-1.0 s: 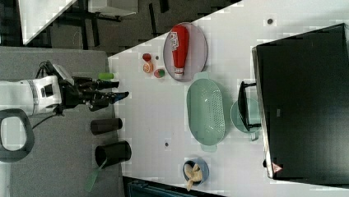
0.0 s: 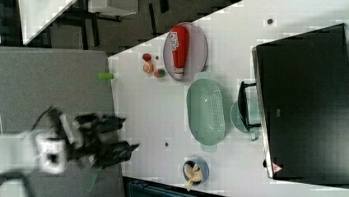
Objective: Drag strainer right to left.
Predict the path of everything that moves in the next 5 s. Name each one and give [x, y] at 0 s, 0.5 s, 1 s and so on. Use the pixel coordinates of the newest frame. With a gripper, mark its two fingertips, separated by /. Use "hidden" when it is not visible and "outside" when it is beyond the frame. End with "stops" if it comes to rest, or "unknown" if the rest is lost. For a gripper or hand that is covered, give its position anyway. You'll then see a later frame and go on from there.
green oval strainer: [206, 112] [206, 112] [206, 112] [204, 114] [201, 113] [195, 113] [183, 115] [171, 117] [161, 118] [152, 119] [144, 120]
black robot gripper: [126, 119]/[139, 145] [157, 112]/[166, 137] [188, 106]/[194, 129] [205, 112]/[208, 133] [200, 109]/[204, 129] [192, 108]/[195, 127] [180, 110]/[183, 129] [168, 111]/[170, 130] [161, 112]/[161, 129] [152, 113]/[153, 130] [142, 117]/[144, 134]

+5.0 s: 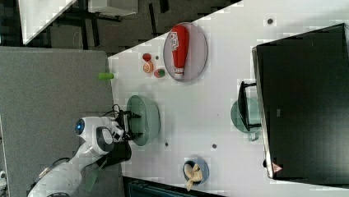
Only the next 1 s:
black robot gripper: [141, 117]/[143, 134] [132, 113]/[135, 130] [122, 109]/[127, 127]

